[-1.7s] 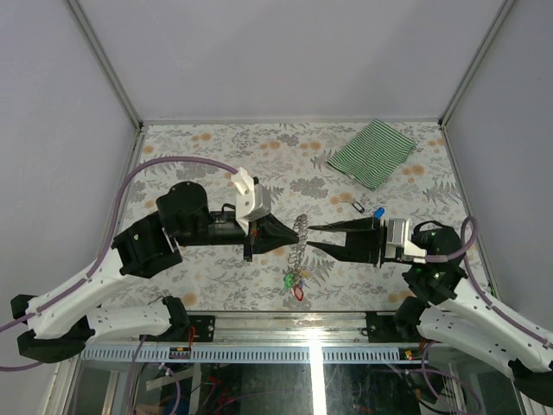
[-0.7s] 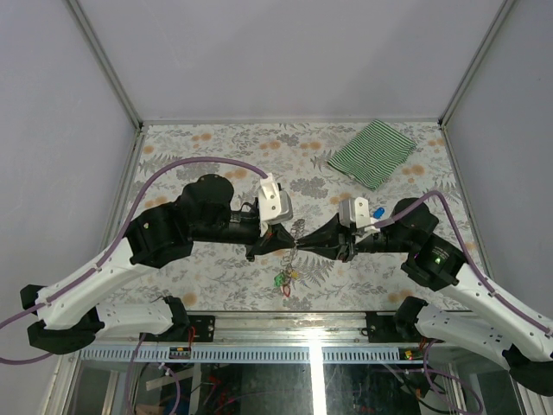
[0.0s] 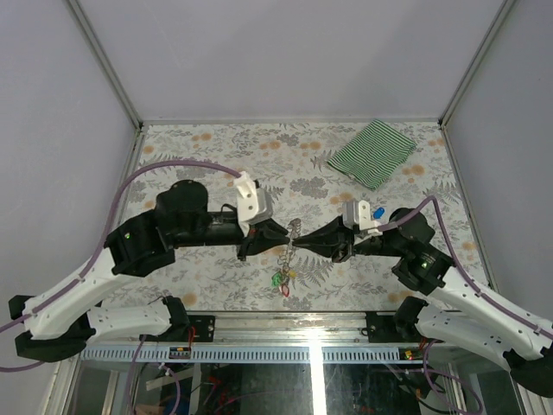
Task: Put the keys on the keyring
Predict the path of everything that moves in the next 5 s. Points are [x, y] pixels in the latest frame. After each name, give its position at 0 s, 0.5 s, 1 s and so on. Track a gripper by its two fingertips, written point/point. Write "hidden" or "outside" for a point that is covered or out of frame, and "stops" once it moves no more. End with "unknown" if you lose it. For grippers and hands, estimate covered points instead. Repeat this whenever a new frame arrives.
large metal keyring with tagged keys: [288, 254] [292, 247] [295, 240] [299, 240] [299, 240] [297, 241] [303, 243] [307, 236] stops
robot's left gripper: [290, 236]/[291, 240] [284, 222]/[287, 233] [282, 218]/[285, 236] [287, 218]/[290, 234] [291, 221]/[293, 234] [292, 225]/[293, 235] [295, 227]/[296, 236] [292, 226]/[293, 235] [291, 221]/[293, 229] [295, 218]/[296, 227] [301, 220]/[302, 228]
robot's right gripper: [293, 241]/[293, 241] [296, 234]/[296, 234] [302, 228]/[302, 228] [305, 225]/[305, 225] [305, 227]/[305, 227] [304, 229]/[304, 229] [304, 230]/[304, 230] [309, 221]/[309, 221] stops

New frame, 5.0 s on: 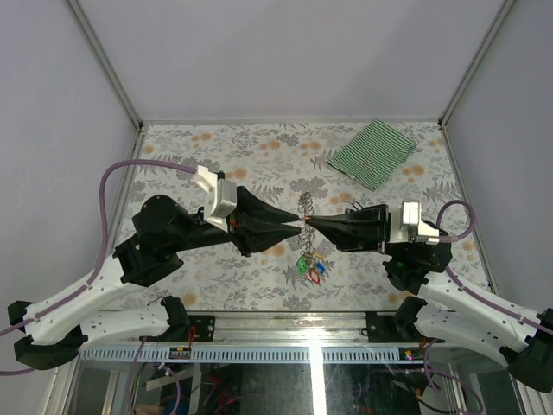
large metal keyring with tagged keys: [308, 235] [303, 234] [295, 237] [298, 239] [297, 242] [290, 251] [294, 255] [294, 256] [286, 253] [284, 245] [289, 238]
robot's left gripper: [301, 220]/[302, 228] [302, 219]/[303, 226] [303, 220]/[304, 225] [301, 223]/[301, 223] [298, 229]/[298, 230] [295, 239]/[295, 240] [293, 244]/[293, 244] [292, 246]/[292, 246] [285, 235]/[286, 238] [277, 227]/[278, 233] [281, 225]/[282, 232]
robot's right gripper: [309, 218]/[309, 218] [307, 218]/[307, 218] [305, 221]/[305, 221] [305, 223]/[306, 214] [305, 227]/[307, 214] [297, 247]/[297, 234] [296, 247]/[296, 235] [293, 245]/[292, 243] [290, 239]/[290, 239] [288, 229]/[288, 229] [298, 221]/[298, 221]

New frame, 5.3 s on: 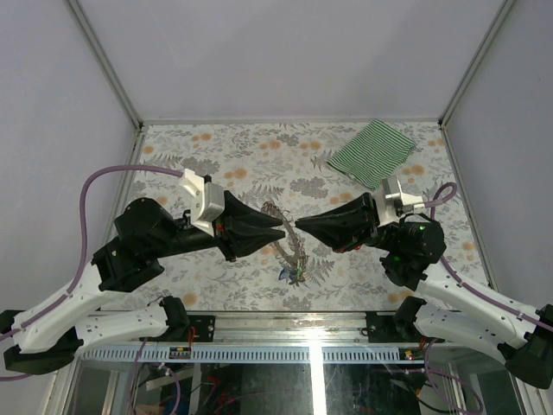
robot's left gripper: [285, 225]/[287, 233] [290, 225]/[291, 233] [291, 224]/[293, 233] [292, 224]/[293, 232] [291, 222]/[292, 230] [294, 225]/[295, 232] [295, 227]/[296, 233] [298, 229]/[298, 230] [298, 231]/[298, 231] [298, 236]/[298, 236] [288, 242]/[288, 242]
robot's right gripper: [298, 221]/[298, 221] [298, 221]/[298, 221] [298, 222]/[298, 222] [300, 222]/[300, 222] [301, 223]/[301, 223] [302, 223]/[302, 223] [301, 223]/[301, 223] [299, 225]/[299, 225] [301, 230]/[302, 223] [304, 234]/[306, 225] [299, 246]/[300, 236]

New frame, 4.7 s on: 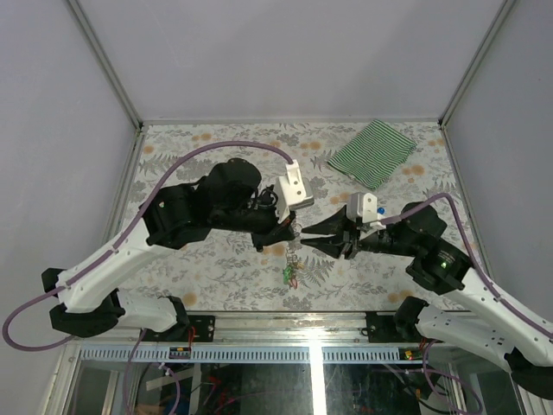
large metal keyring with tagged keys: [292, 247] [286, 254] [285, 257] [287, 258] [287, 259] [288, 256] [291, 250] [294, 240] [295, 244] [300, 248] [300, 248]
robot's left gripper: [295, 236]/[295, 236] [289, 243]/[289, 243] [290, 247]/[290, 247] [290, 247]/[290, 247] [289, 248]/[289, 249] [289, 244]/[289, 246] [276, 229]/[280, 244] [278, 218]/[282, 232] [288, 224]/[290, 236] [293, 229]/[294, 239] [296, 232]/[297, 239]
robot's right gripper: [301, 240]/[302, 231] [296, 249]/[297, 238] [292, 248]/[292, 238] [291, 248]/[291, 242] [290, 247]/[290, 245] [291, 245]/[291, 245] [292, 233]/[292, 233] [298, 225]/[298, 225] [300, 230]/[300, 230] [301, 232]/[301, 232] [303, 233]/[303, 233]

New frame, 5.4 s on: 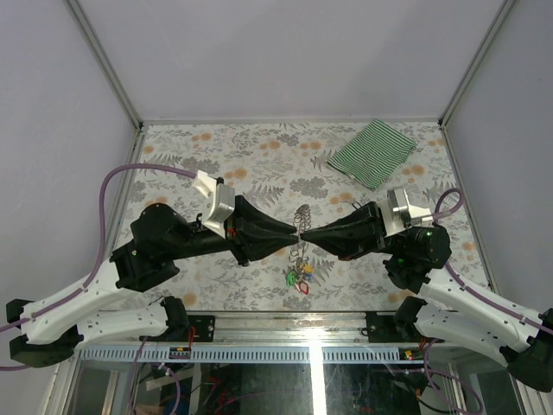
robot's right gripper: [303, 233]/[303, 233] [304, 234]/[304, 234] [311, 235]/[311, 226] [327, 210]/[333, 200] [339, 198]/[348, 195] [354, 222]/[362, 224] [359, 236]/[369, 237] [359, 233]/[369, 233] [360, 233]/[365, 234] stops

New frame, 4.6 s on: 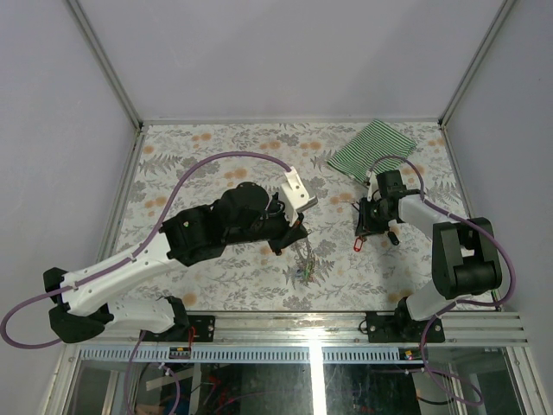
large metal keyring with tagged keys: [303, 249] [305, 249] [308, 248] [293, 242] [280, 239] [277, 243] [280, 245] [284, 234] [286, 228] stops
key with red tag: [360, 239] [359, 240] [357, 235] [343, 203] [320, 214] [304, 234] [299, 233] [299, 232] [295, 226] [293, 221] [292, 218]
robot's left gripper: [308, 233]/[308, 234] [309, 234]/[309, 235] [309, 233]/[310, 233] [292, 222]/[292, 222] [282, 225]/[282, 225] [280, 238]/[280, 239] [283, 243]/[283, 243] [287, 226]/[287, 226] [287, 219]/[287, 219] [289, 218]/[289, 218] [288, 213]/[289, 213]
robot's right gripper: [357, 235]/[363, 235] [359, 237]/[361, 237] [361, 231]/[361, 231] [349, 195]/[349, 195] [325, 208]/[325, 208] [305, 233]/[305, 233] [301, 231]/[301, 231] [301, 230]/[301, 230] [298, 220]/[298, 220] [295, 216]/[295, 216] [295, 216]/[295, 216]

